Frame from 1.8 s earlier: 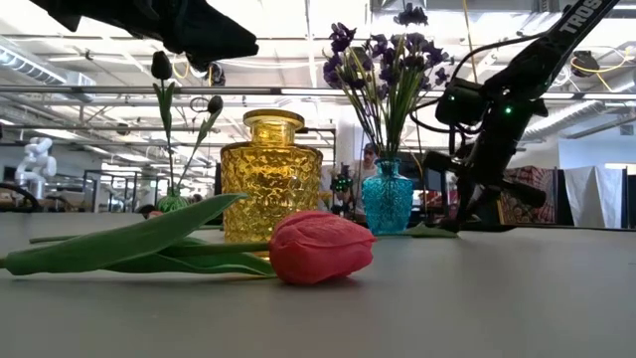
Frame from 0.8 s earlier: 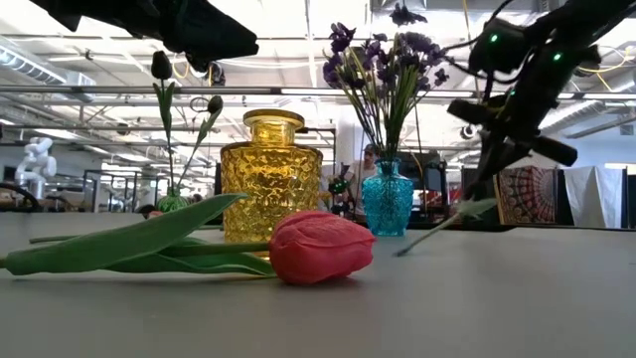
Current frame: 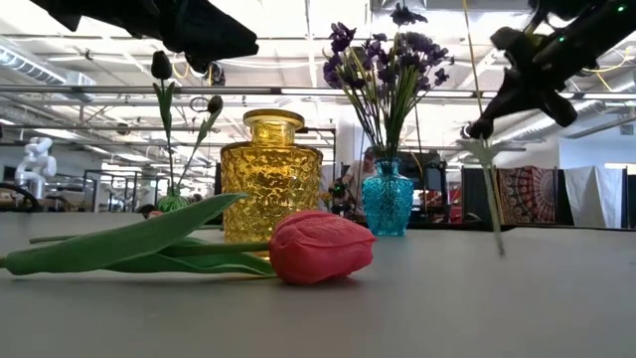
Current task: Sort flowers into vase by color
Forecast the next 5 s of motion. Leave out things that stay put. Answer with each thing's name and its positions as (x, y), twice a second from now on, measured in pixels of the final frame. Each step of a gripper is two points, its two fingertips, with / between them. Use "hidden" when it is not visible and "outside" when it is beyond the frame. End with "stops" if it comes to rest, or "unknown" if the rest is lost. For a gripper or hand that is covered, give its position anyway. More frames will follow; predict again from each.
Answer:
black tulip: (487, 171) (498, 141) (479, 60) (455, 42) (440, 32) (405, 40) (403, 42) (411, 43) (411, 45) (403, 47) (401, 47)
robot's left gripper: (258, 48)/(255, 38) (258, 49)/(255, 38) (259, 43)/(257, 31) (284, 28)/(282, 15) (318, 6)/outside (364, 1)/outside outside (390, 2)/outside (400, 12)/outside outside outside
robot's right gripper: (484, 121)/(484, 121) (490, 74)/(490, 74) outside outside outside outside outside outside outside outside outside

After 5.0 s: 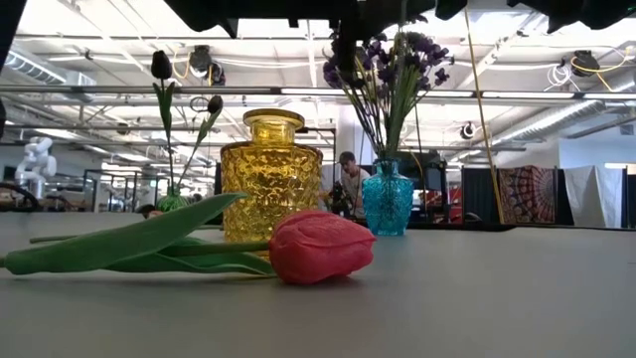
black tulip: (401, 47) (407, 49) (409, 50) (404, 51) (399, 51) (387, 42) (308, 22) (238, 10) (181, 8) (143, 8) (134, 9)
robot's left gripper: outside (429, 19)/outside (417, 22)/(424, 1) (413, 19)/(417, 7) (414, 16)/(414, 15) (402, 6)/(402, 5) outside outside outside outside outside
robot's right gripper: outside outside outside outside outside outside outside outside outside outside outside/(401, 4)

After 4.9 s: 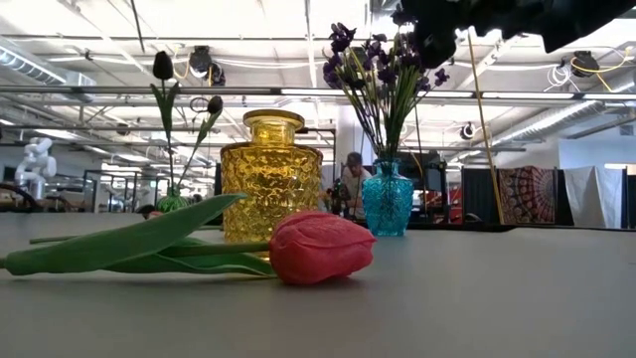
black tulip: (134, 8) (134, 11) (142, 17) (155, 27) (168, 38) (179, 50) (181, 63) (183, 76) (187, 87) (191, 95) (193, 97)
robot's left gripper: outside outside outside (166, 16)/(168, 16) (179, 39)/(181, 39) (186, 41)/(186, 41) (183, 64)/(184, 64) (189, 80)/(189, 80) (190, 85)/(191, 85) (197, 93)/(197, 93) (200, 90)/(201, 90)
robot's right gripper: outside/(403, 1) outside outside outside outside outside outside/(400, 5) outside/(392, 20) stops

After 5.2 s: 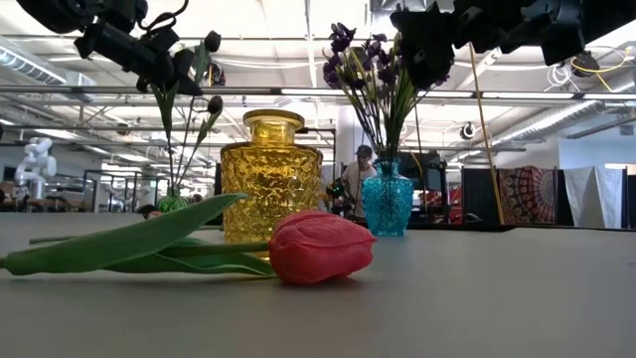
black tulip: (193, 96) (193, 104) (192, 110) (194, 114) (202, 126) (214, 140) stops
robot's left gripper: (200, 93)/(201, 93) (200, 98)/(201, 98) (194, 112)/(196, 111) (191, 113)/(195, 112) (187, 114)/(193, 113) (184, 118)/(190, 118) (179, 89)/(185, 88) (168, 36)/(174, 33) outside outside (107, 33)/(105, 17)

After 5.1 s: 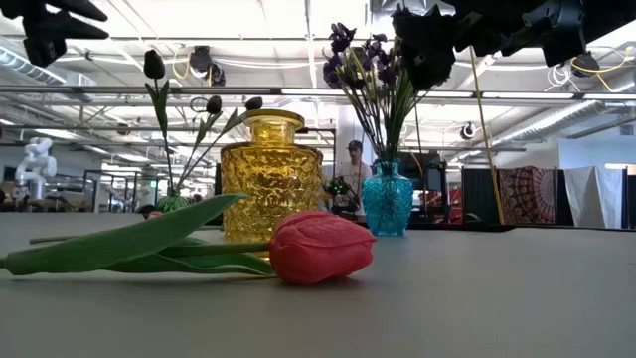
robot's left gripper: (106, 38)/(105, 21) (125, 93)/(125, 79) (150, 38)/(145, 24) (139, 12)/outside (139, 7)/outside outside (217, 10)/outside (220, 52)/(223, 30) (165, 115)/(177, 102) (129, 159)/(145, 151) (134, 188)/(151, 184)
robot's right gripper: outside/(394, 26) (428, 1)/(396, 33) (419, 16)/(390, 44) (417, 17)/(390, 46) (393, 40)/(376, 62) (396, 51)/(379, 69) (401, 64)/(383, 81) stops

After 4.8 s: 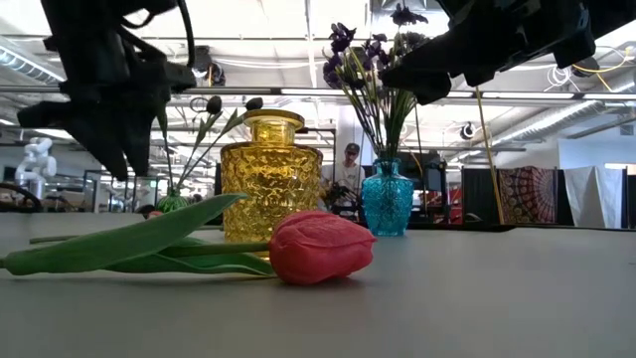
red tulip: (129, 229) (129, 229) (130, 229) (130, 229) (132, 230) (142, 224) (156, 184) (177, 113) (147, 43) (129, 24) (141, 27)
robot's left gripper: (126, 180)/(143, 175) (143, 200)/(160, 198) (131, 225)/(150, 226) (140, 232)/(159, 232) (146, 232)/(164, 231) (155, 231)/(156, 231) (190, 193)/(191, 193) (210, 112)/(210, 112) (183, 18)/(183, 17) outside outside

